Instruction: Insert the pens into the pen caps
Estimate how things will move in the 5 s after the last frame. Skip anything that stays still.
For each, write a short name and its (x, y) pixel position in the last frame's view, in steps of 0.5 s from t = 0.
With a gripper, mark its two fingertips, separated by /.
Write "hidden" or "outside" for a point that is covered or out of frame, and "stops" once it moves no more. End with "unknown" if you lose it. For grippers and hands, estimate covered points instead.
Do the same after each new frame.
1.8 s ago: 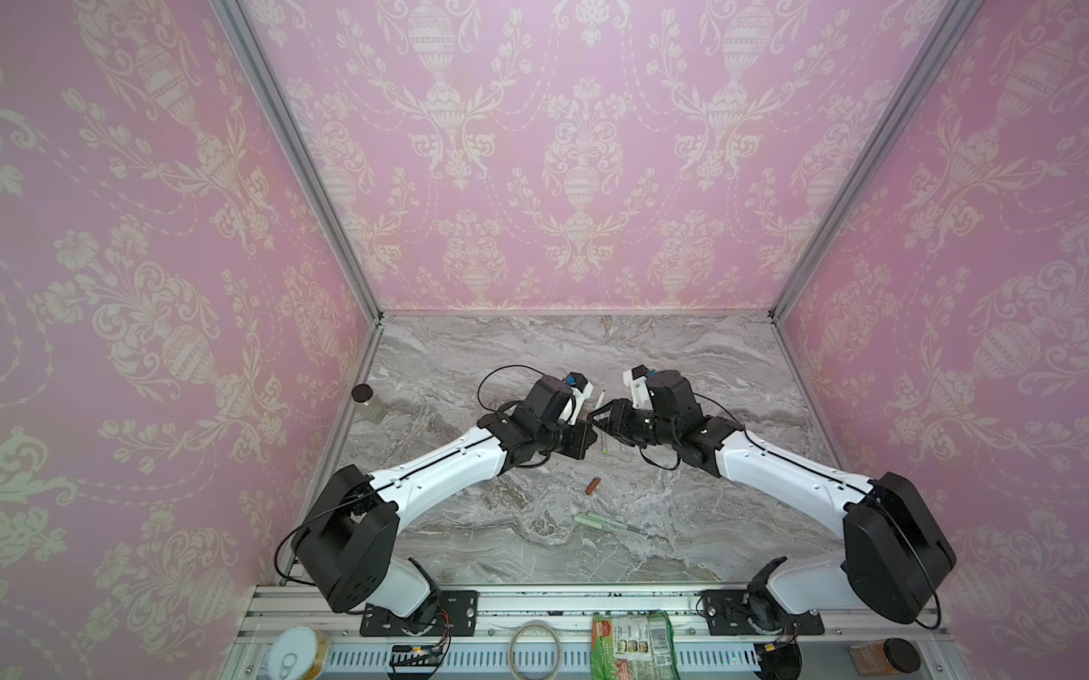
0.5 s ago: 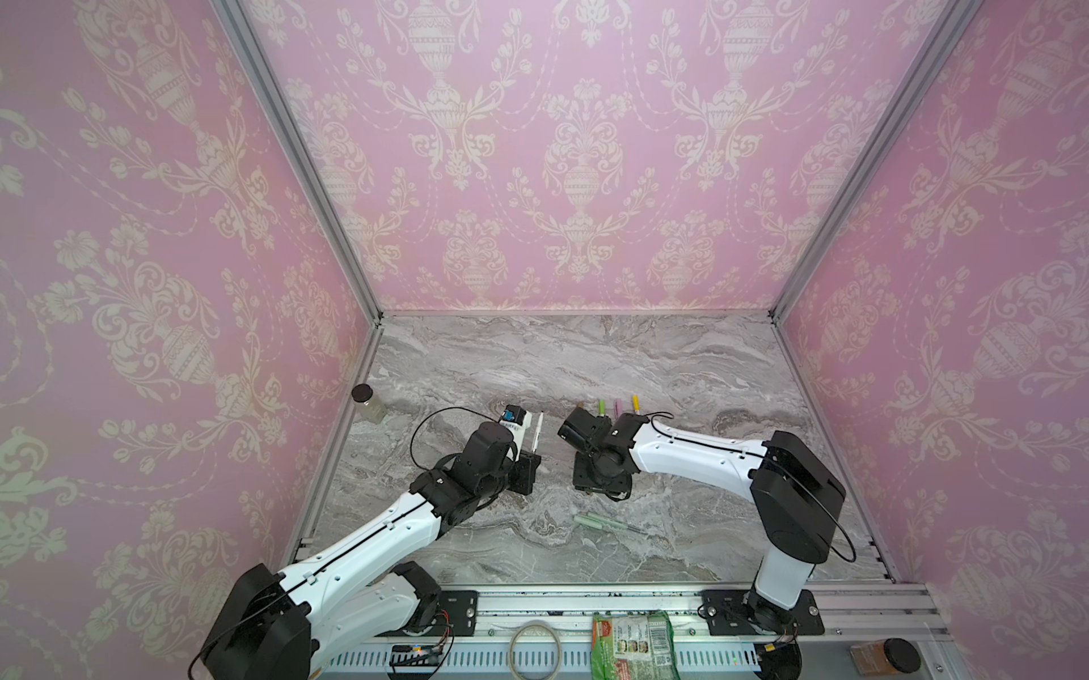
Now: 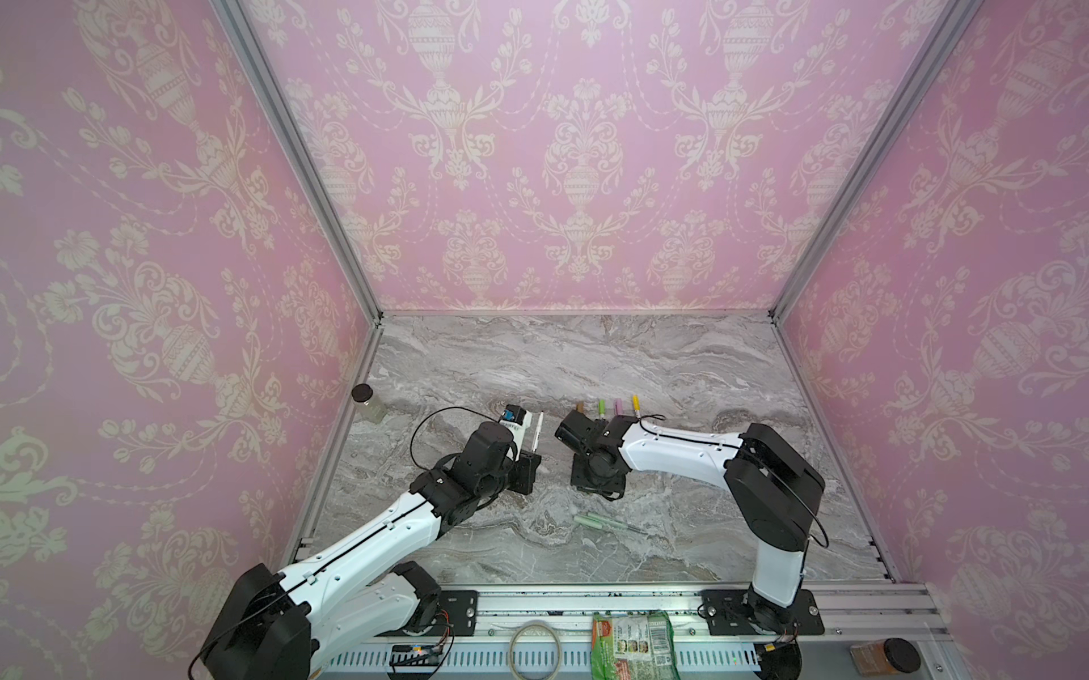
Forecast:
white pen: (538, 435) (538, 435) (544, 438) (564, 444) (575, 447) stops
robot's left gripper: (536, 459)/(540, 460) (536, 460)/(540, 461) (541, 462)/(545, 464) (565, 473)/(568, 474) (572, 470)/(576, 472) stops
robot's right gripper: (584, 486)/(595, 487) (586, 485)/(590, 485) (594, 461)/(597, 462) (600, 411)/(603, 413) (589, 411)/(591, 413) stops

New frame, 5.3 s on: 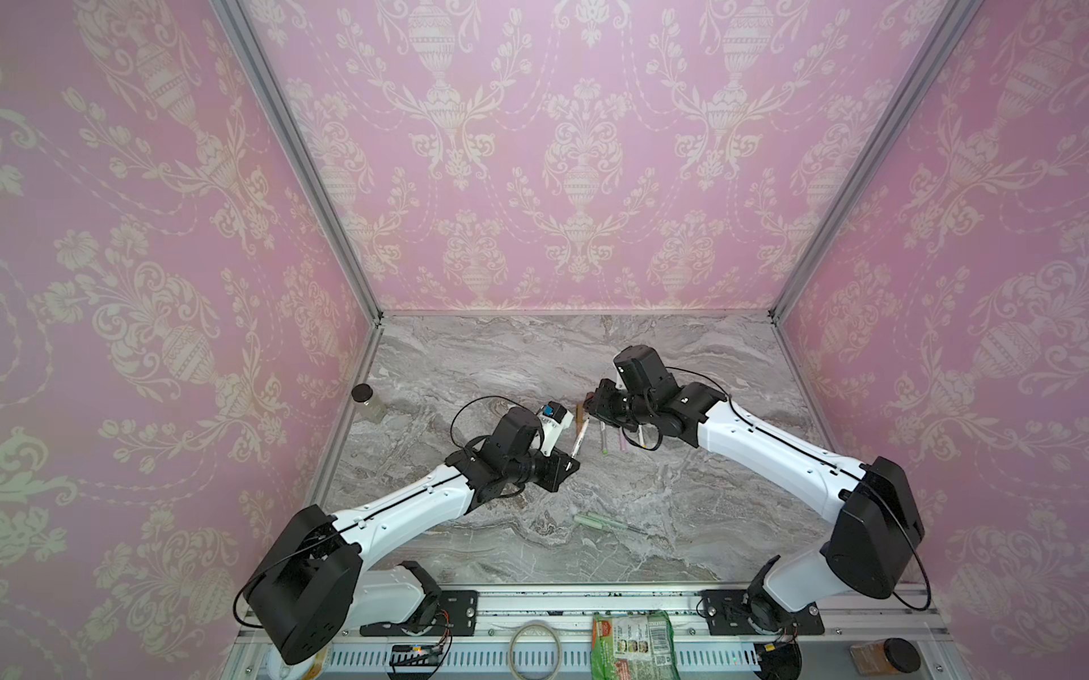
robot's left gripper: (575, 465)/(578, 466) (575, 465)/(578, 466) (574, 464)/(578, 466) (574, 464)/(578, 465) (574, 464)/(578, 465) (573, 464)/(577, 466) (572, 464)/(576, 466) (573, 463)/(576, 465) (575, 462)/(579, 464) (576, 451)/(580, 453) (565, 441)/(569, 443)

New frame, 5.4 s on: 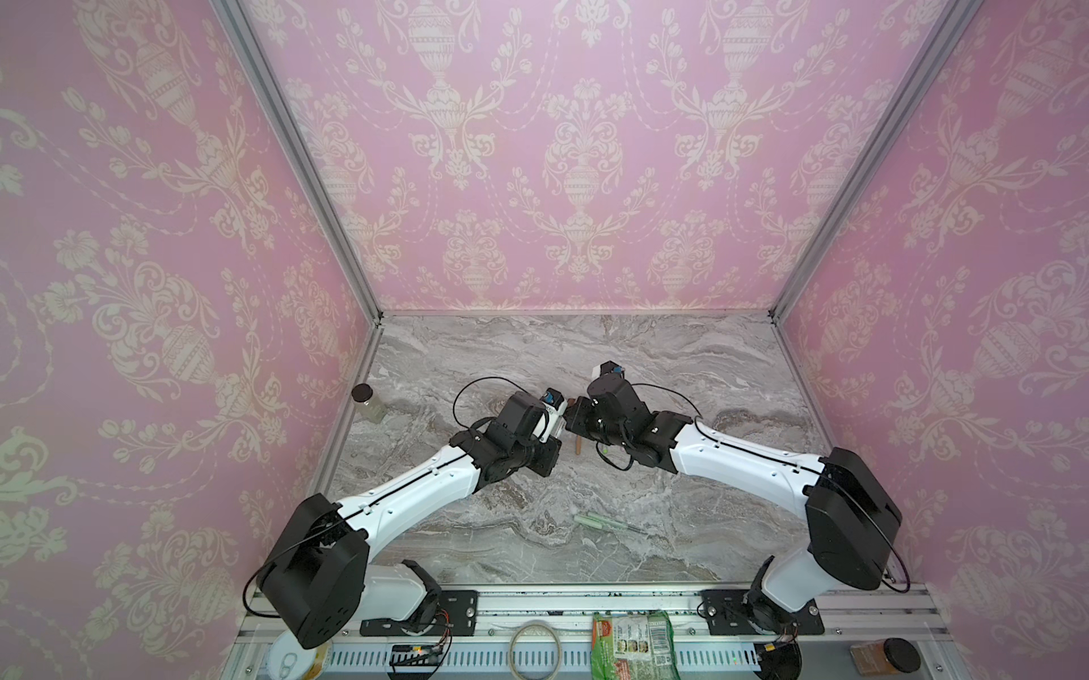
robot's left gripper: (556, 444)/(560, 446) (570, 429)/(574, 430) (558, 450)/(562, 450) (551, 445)/(555, 445) (555, 442)/(559, 442) (554, 440)/(561, 440) (554, 437)/(562, 437) (548, 410)/(569, 411) (575, 445)/(591, 469) (608, 509)/(615, 541) (605, 510)/(610, 537)
robot's right gripper: (562, 417)/(565, 418) (572, 390)/(581, 395) (596, 405)/(610, 411) (626, 417)/(641, 424) (632, 428)/(647, 435) (637, 431)/(652, 439) (642, 436)/(657, 443) (646, 430)/(662, 438) (664, 434)/(682, 446) (690, 439)/(704, 456) (691, 440)/(703, 458)

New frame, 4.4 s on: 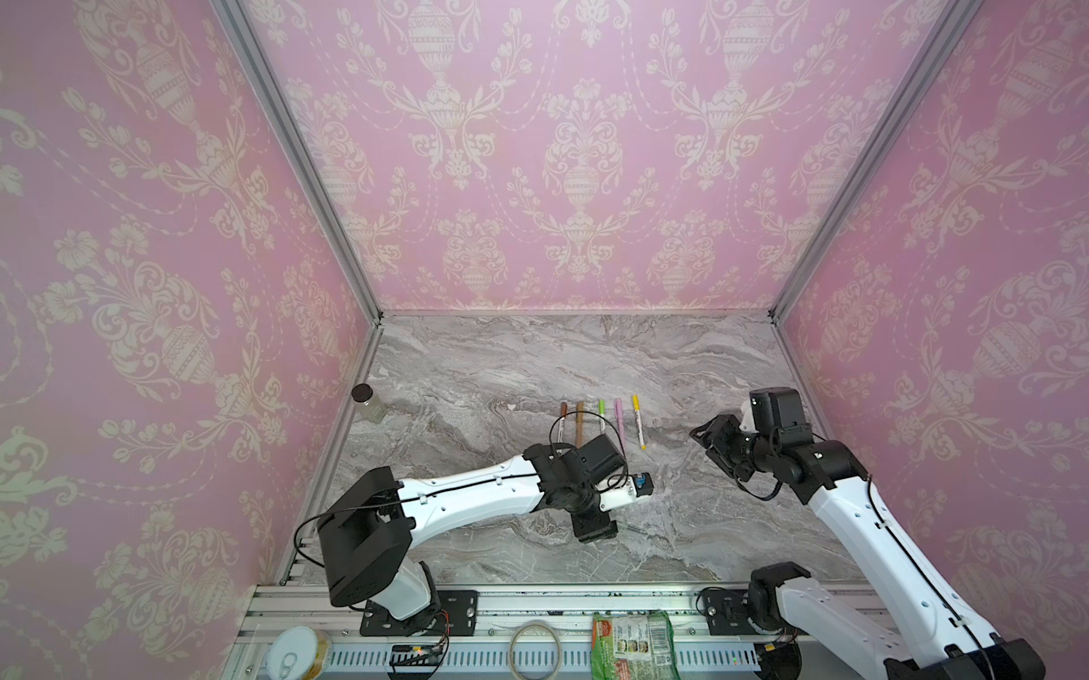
pale green pen with gray tip: (618, 524) (618, 524) (618, 524) (620, 524) (627, 506) (636, 423) (647, 422) stops
robot's left gripper: (604, 505)/(611, 536) (606, 510)/(612, 537) (611, 512)/(614, 529) (614, 515)/(615, 520) (623, 491)/(624, 496) (634, 427)/(637, 429) (644, 428)/(647, 430) (644, 428)/(647, 429) (643, 427)/(646, 429) stops
robot's right gripper: (691, 433)/(706, 451) (691, 438)/(703, 456) (692, 440)/(704, 458) (693, 439)/(706, 457) (694, 432)/(706, 449) (697, 400)/(706, 410) (658, 407)/(670, 414) (640, 410)/(646, 413) stops

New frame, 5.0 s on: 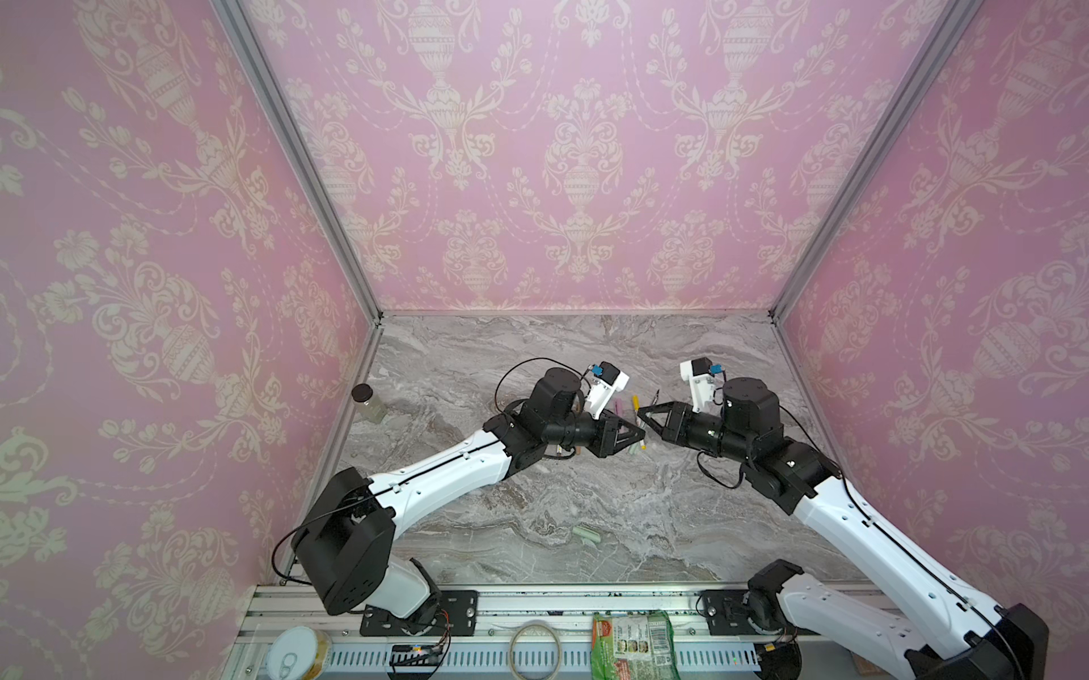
pale green pen with gray tip: (645, 422) (645, 422) (619, 416) (580, 412) (540, 407) (500, 403) (504, 405) (507, 406) (512, 400) (516, 401) (557, 420)
pale green pen cap: (585, 534) (585, 534) (585, 534) hidden hidden hidden hidden hidden hidden hidden (638, 401)
robot's left gripper: (636, 431)/(643, 435) (640, 436)/(643, 438) (617, 430)/(621, 432) (526, 409)/(531, 409) (504, 419)/(509, 419) (501, 417)/(507, 418) (503, 419)/(509, 419) (505, 421)/(510, 422) (509, 413)/(514, 413) (512, 414)/(517, 415) (555, 433)/(559, 435)
robot's right gripper: (639, 412)/(641, 412) (638, 412)/(640, 413) (634, 411)/(646, 413) (614, 474)/(632, 470) (569, 543)/(597, 539) (553, 550)/(583, 551) (565, 526)/(592, 523) (584, 517)/(593, 515) (574, 512)/(579, 511) (579, 507)/(584, 506) (630, 415)/(634, 416)

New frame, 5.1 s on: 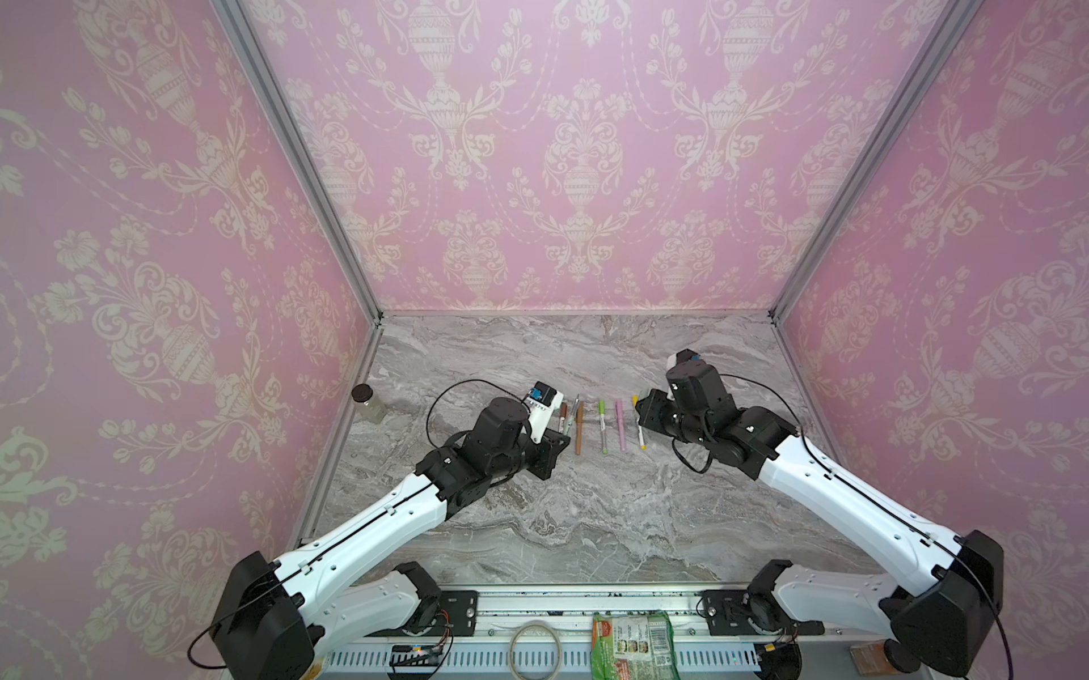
pale green pen with gray tip: (563, 423) (581, 432) (590, 437) (590, 437) (591, 437) (591, 437) (590, 436) (588, 435) stops
pale green pen cap: (638, 401) (623, 390) (607, 391) (608, 390) (609, 389) (610, 394) stops
robot's left gripper: (565, 439)/(569, 441) (587, 454)/(590, 457) (588, 451)/(592, 454) (588, 452)/(592, 455) (589, 451)/(592, 454) (588, 450)/(592, 453) (588, 449)/(592, 452) (584, 449)/(588, 451) (583, 451)/(587, 454) (588, 445)/(592, 447) (584, 436)/(588, 438)
robot's right gripper: (638, 405)/(641, 407) (621, 388)/(624, 390) (606, 395)/(609, 397) (608, 395)/(611, 397) (609, 392)/(612, 394) (608, 402)/(611, 403) (604, 401)/(607, 403) (600, 403)/(603, 404) (596, 404)/(599, 406) (607, 406)/(609, 407) (593, 406)/(595, 407)

